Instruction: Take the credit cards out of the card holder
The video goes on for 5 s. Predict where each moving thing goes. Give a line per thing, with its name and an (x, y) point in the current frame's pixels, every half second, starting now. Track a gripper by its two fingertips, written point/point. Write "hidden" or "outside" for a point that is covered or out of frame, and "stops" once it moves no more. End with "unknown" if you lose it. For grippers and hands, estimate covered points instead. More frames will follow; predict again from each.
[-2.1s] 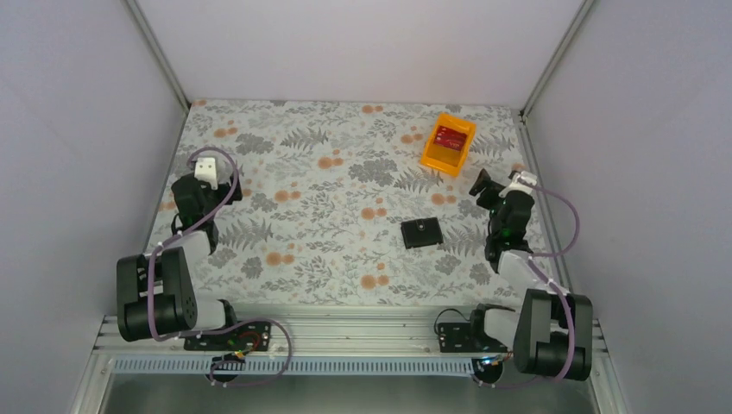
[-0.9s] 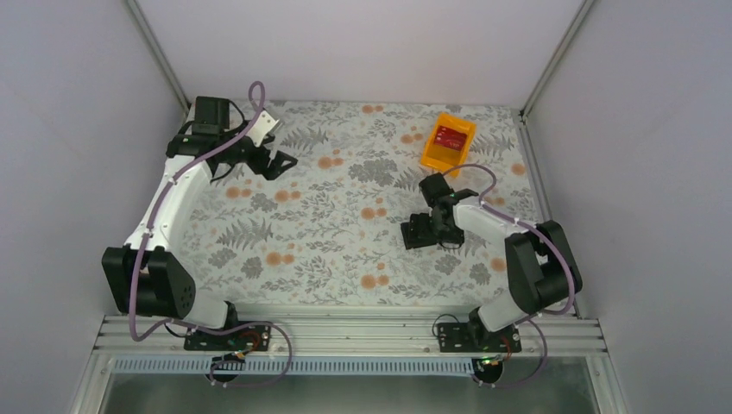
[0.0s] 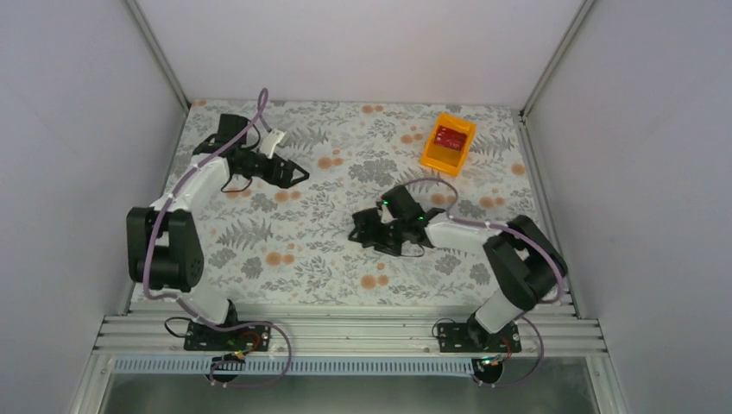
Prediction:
black card holder: (368, 225) (366, 225) (363, 225) (361, 216) (361, 193) (329, 124) (306, 150) (296, 157) (277, 145) stops
robot's left gripper: (289, 165)/(309, 176) (312, 197)/(331, 201) (330, 211)/(346, 213) (343, 212)/(356, 213) (321, 169)/(341, 181) (288, 133)/(309, 164) (296, 153)/(309, 180) (295, 161)/(297, 165) (274, 149)/(278, 151) stops
robot's right gripper: (349, 237)/(374, 247) (359, 225)/(381, 229) (372, 209)/(384, 213) (365, 216)/(366, 216) (365, 182)/(365, 182) (339, 114)/(339, 113) (317, 143)/(317, 142) (315, 144)/(315, 133) (284, 143)/(297, 129) (278, 138)/(289, 126) (282, 144)/(289, 137)

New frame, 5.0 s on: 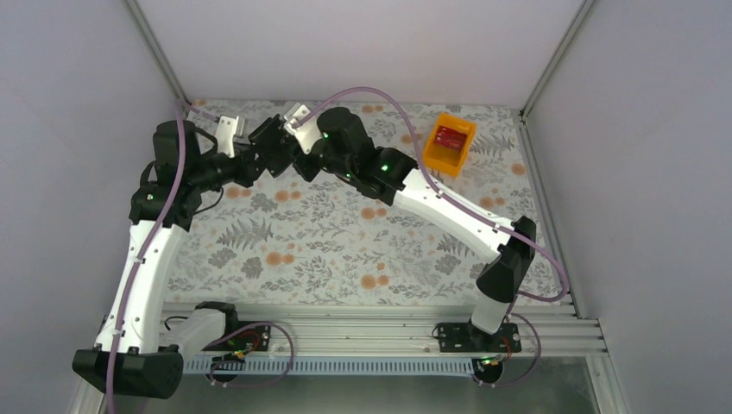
black card holder: (273, 145) (274, 148) (288, 157) (293, 166) (297, 174) (301, 183) (302, 189) (301, 191) (302, 190) (301, 180) (307, 137)
robot's left gripper: (270, 150)/(274, 152) (272, 151)/(276, 152) (282, 160)/(285, 162) (288, 170)/(291, 173) (293, 179)/(295, 183) (296, 185)/(297, 189) (296, 189)/(297, 193) (295, 193)/(296, 198) (296, 191)/(297, 196) (289, 153)/(302, 188) (273, 135)/(297, 160)
robot's right gripper: (282, 145)/(289, 137) (291, 141)/(292, 140) (324, 141)/(325, 140) (327, 144)/(335, 132) (316, 159)/(320, 142) (315, 177)/(316, 153) (309, 185)/(308, 162) (309, 191)/(307, 161) (310, 188)/(309, 185) (309, 178)/(310, 175) (314, 136)/(317, 135)

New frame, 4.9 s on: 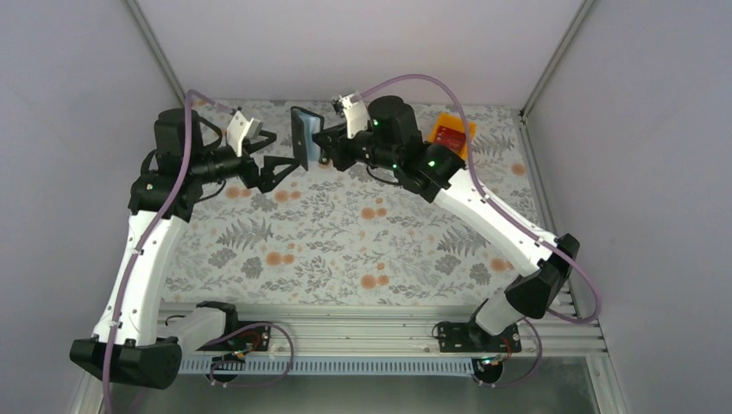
black card holder: (308, 137) (302, 132) (297, 138) (291, 145) (298, 150) (305, 148) (302, 144) (298, 136) (295, 136) (294, 147) (287, 151)
robot's left gripper: (275, 136)/(298, 162) (267, 132)/(293, 152) (271, 127)/(295, 145) (256, 127)/(281, 139) (275, 136)/(290, 152) (281, 147)/(293, 167) (276, 139)/(293, 163) (272, 131)/(294, 154) (270, 135)/(290, 151) (275, 145)/(287, 159) (277, 145)/(284, 155)
robot's right gripper: (314, 137)/(317, 136) (309, 131)/(312, 130) (305, 131)/(308, 130) (311, 144)/(314, 142) (322, 147)/(324, 144) (333, 141)/(335, 138) (330, 143)/(331, 141) (314, 131)/(316, 129) (310, 135)/(312, 133) (319, 140)/(320, 138) (320, 148)/(321, 146)

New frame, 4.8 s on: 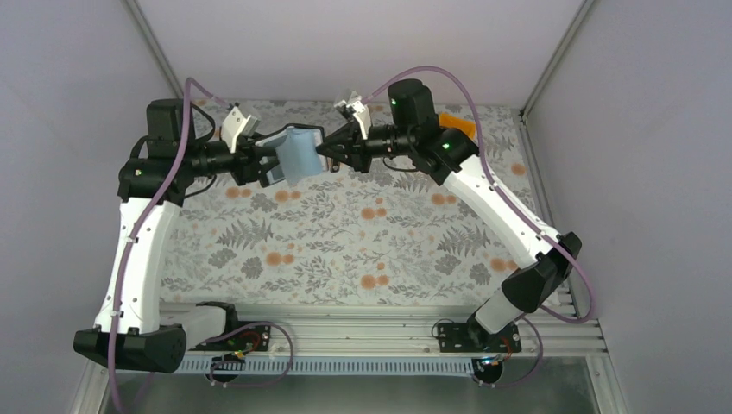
black card holder: (293, 154) (279, 144) (266, 137) (285, 142) (304, 147) (310, 154) (316, 160) stops
robot's left gripper: (275, 142)/(285, 155) (281, 152)/(283, 154) (240, 139)/(243, 141) (278, 141)/(280, 142) (292, 151)/(294, 153) (296, 168)/(297, 171) (293, 161)/(296, 175) (287, 160)/(291, 176) (284, 151)/(292, 178) (282, 146)/(291, 174) (284, 150)/(289, 171)
robot's right gripper: (318, 149)/(319, 147) (323, 150)/(326, 139) (305, 144)/(326, 119) (291, 142)/(315, 123) (314, 153)/(335, 132) (323, 173)/(325, 153) (331, 171)/(331, 167) stops

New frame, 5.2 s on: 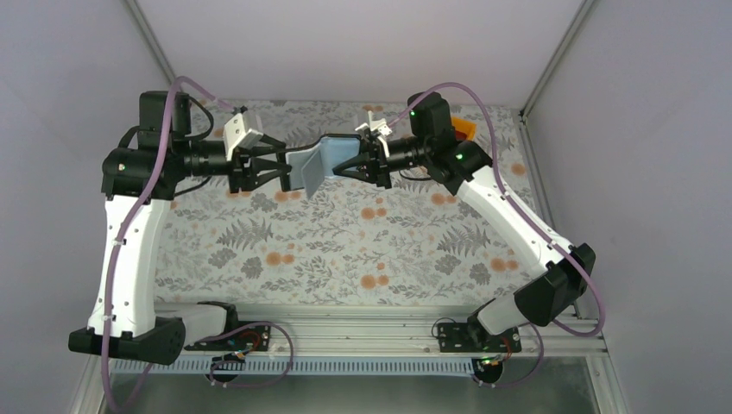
black card holder: (319, 162) (311, 156) (302, 148) (300, 149) (302, 156) (308, 154) (324, 135) (309, 138) (302, 142) stops
robot's left gripper: (284, 146)/(290, 167) (287, 143)/(296, 167) (289, 149)/(290, 151) (284, 151)/(285, 153) (292, 168)/(292, 170) (271, 142)/(284, 160) (274, 123)/(285, 141) (304, 140)/(310, 148) (296, 143)/(302, 151) (300, 137)/(304, 148) (306, 139)/(308, 149)
robot's right gripper: (335, 170)/(335, 166) (321, 160)/(322, 157) (331, 169)/(333, 155) (336, 166)/(345, 136) (324, 158)/(325, 144) (331, 156)/(331, 153) (346, 139)/(350, 138) (324, 144)/(326, 142) (318, 149)/(319, 146) (319, 144)/(320, 141) (324, 144)/(325, 141)

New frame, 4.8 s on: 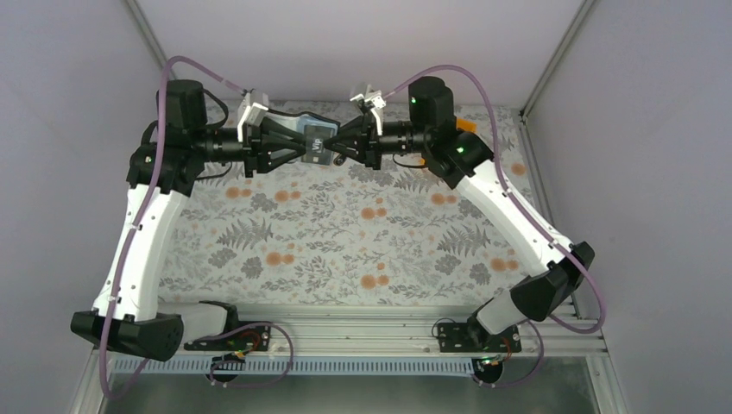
black card holder: (305, 136) (299, 139) (289, 138) (289, 138) (288, 137) (292, 143) (294, 151) (295, 156) (297, 159) (301, 161) (308, 145)
robot's left gripper: (305, 140)/(306, 150) (301, 136)/(309, 154) (252, 151)/(266, 166) (239, 142)/(254, 157) (266, 139)/(283, 163) (284, 145)/(289, 153) (289, 156)/(290, 157) (291, 164)/(291, 165) (294, 167)/(294, 169) (296, 169)/(296, 171) (275, 144)/(283, 166)
robot's right gripper: (323, 145)/(324, 141) (324, 144)/(325, 141) (314, 135)/(316, 133) (317, 133)/(319, 132) (311, 139)/(313, 137) (311, 144)/(313, 142) (323, 164)/(327, 147) (327, 169)/(327, 151) (327, 167)/(326, 140) (327, 158)/(326, 156) (331, 153)/(331, 150)

